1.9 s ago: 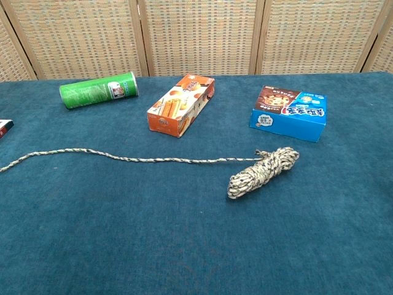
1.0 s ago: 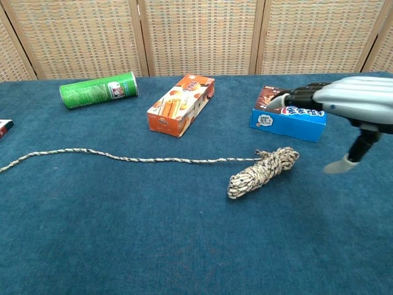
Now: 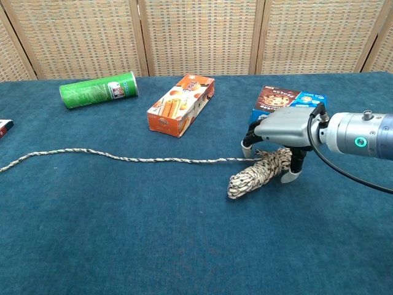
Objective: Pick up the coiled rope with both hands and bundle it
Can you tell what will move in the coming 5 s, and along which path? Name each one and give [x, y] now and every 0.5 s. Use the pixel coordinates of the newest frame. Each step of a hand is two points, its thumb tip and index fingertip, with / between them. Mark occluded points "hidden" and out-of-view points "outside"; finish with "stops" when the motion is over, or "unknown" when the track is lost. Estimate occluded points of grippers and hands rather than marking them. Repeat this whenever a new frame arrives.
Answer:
coiled speckled rope: [259, 173] [253, 173] [273, 172] [276, 177] [276, 181] [277, 181] [277, 181] [275, 181] [250, 157] [236, 87] [211, 81]
left robot hand: outside outside [50, 157]/[69, 114] [80, 154]/[93, 131] [96, 156]/[103, 145] [101, 158]/[104, 152] [102, 157]/[103, 153] [98, 150]/[99, 146] [92, 146]/[94, 142] [88, 141]/[92, 138] [103, 122]/[107, 119]
right robot hand: [282, 181]/[247, 157] [269, 174]/[253, 160] [288, 177]/[271, 160] [292, 182]/[274, 165] [291, 185]/[273, 168] [292, 186]/[274, 169] [293, 187]/[274, 170] [291, 186]/[273, 170] [269, 167]/[254, 143] [249, 100]/[245, 75] [221, 90]/[221, 65]

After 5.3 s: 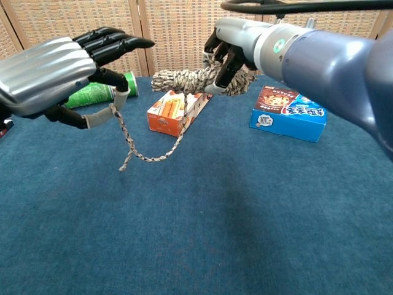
coiled speckled rope: [196, 83] [184, 95] [170, 104] [155, 118] [145, 109] [135, 81] [138, 55] [149, 43] [159, 47] [167, 57] [165, 72]
left robot hand: [112, 111]/[117, 107] [137, 14]/[142, 9] [156, 0]/[161, 0] [163, 0]/[168, 0] [152, 3]/[156, 0] [129, 28]/[133, 22] [115, 55]/[119, 49] [113, 69]/[116, 64] [118, 66]/[122, 61] [126, 51]/[131, 46] [133, 11]/[139, 7]
right robot hand: [206, 90]/[207, 65] [197, 100]/[196, 77] [184, 111]/[181, 87] [169, 126]/[164, 102] [159, 120]/[158, 95] [149, 95]/[152, 71] [148, 68]/[155, 51] [155, 53]/[163, 40] [164, 57]/[174, 41] [172, 67]/[183, 47] [171, 81]/[179, 57]

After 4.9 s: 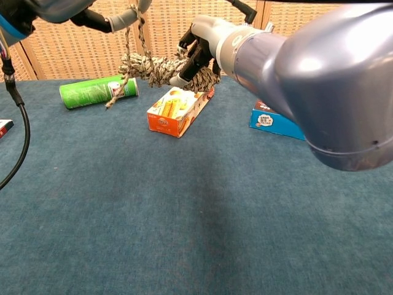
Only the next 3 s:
coiled speckled rope: [165, 71] [166, 73] [155, 73] [139, 56] [136, 41] [145, 41] [154, 41]
left robot hand: [136, 13]/[141, 9] [123, 4]/[128, 1] [123, 17]/[128, 13] [121, 39]/[127, 35] [123, 67]/[137, 38] [111, 82]/[135, 13] [95, 79]/[114, 3]
right robot hand: [170, 81]/[179, 57] [174, 82]/[178, 58] [163, 84]/[166, 59] [147, 67]/[154, 45] [143, 53]/[154, 34] [152, 52]/[163, 33] [160, 52]/[171, 32]

